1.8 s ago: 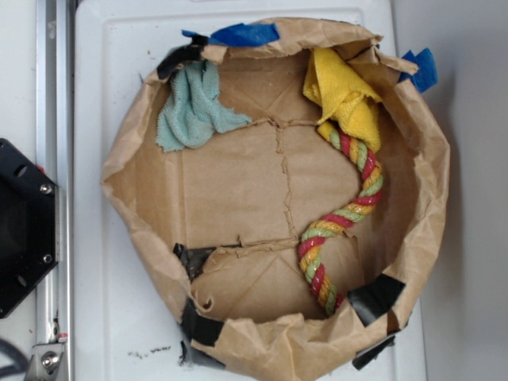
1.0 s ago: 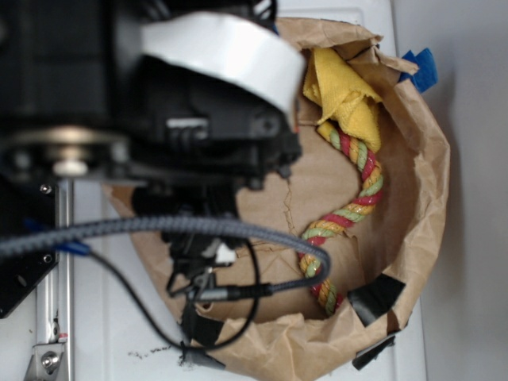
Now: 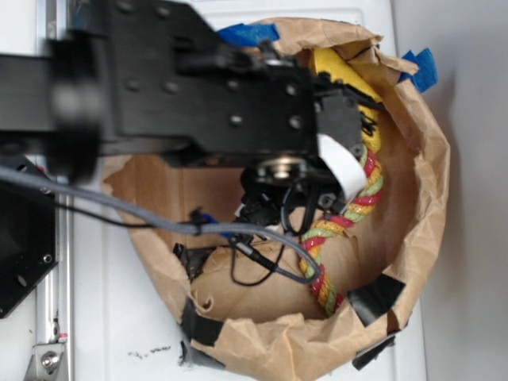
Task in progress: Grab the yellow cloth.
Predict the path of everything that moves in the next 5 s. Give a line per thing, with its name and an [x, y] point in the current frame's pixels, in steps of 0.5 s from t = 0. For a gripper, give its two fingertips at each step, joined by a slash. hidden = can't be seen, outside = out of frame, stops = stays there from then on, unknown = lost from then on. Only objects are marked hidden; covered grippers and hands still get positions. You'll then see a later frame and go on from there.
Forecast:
robot's right gripper: [330, 165]/[281, 228] [373, 152]/[323, 213] [384, 132]/[329, 193] [352, 140]/[299, 195] [359, 143]/[307, 198] [360, 144]/[308, 198] [342, 172]/[290, 222] [333, 185]/[280, 234] [335, 182]/[282, 231] [348, 139]/[298, 193] [353, 119]/[303, 173]

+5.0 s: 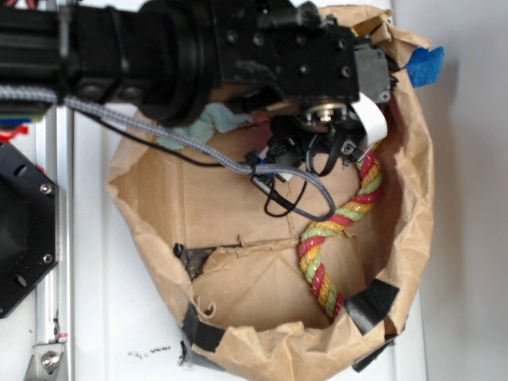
robot's right gripper: [353, 119]/[303, 173] [357, 108]/[305, 163] [363, 94]/[310, 153] [361, 85]/[309, 146] [376, 104]/[325, 163] [381, 124]/[332, 176] [369, 139]/[345, 164] [361, 146]/[347, 161] [362, 127]/[344, 147] [386, 91]/[347, 140] [392, 97]/[345, 156]

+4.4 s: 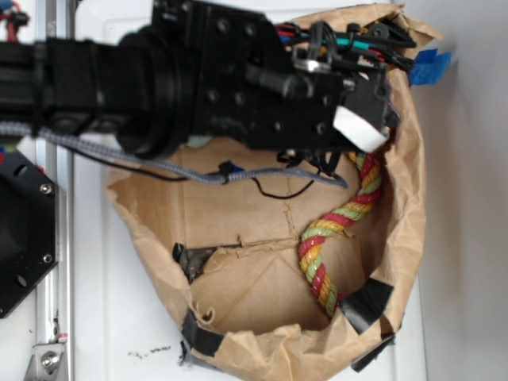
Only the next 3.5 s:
yellow cloth: [349, 86] [352, 86] [355, 87] [355, 89] [352, 91] [341, 101] [324, 116] [311, 129]
robot's right gripper: [380, 93]/[345, 137] [390, 92]/[344, 151] [396, 108]/[350, 165] [391, 118]/[355, 160] [381, 131]/[366, 149] [378, 132]/[365, 148] [345, 132]/[332, 150] [300, 139]/[289, 160]

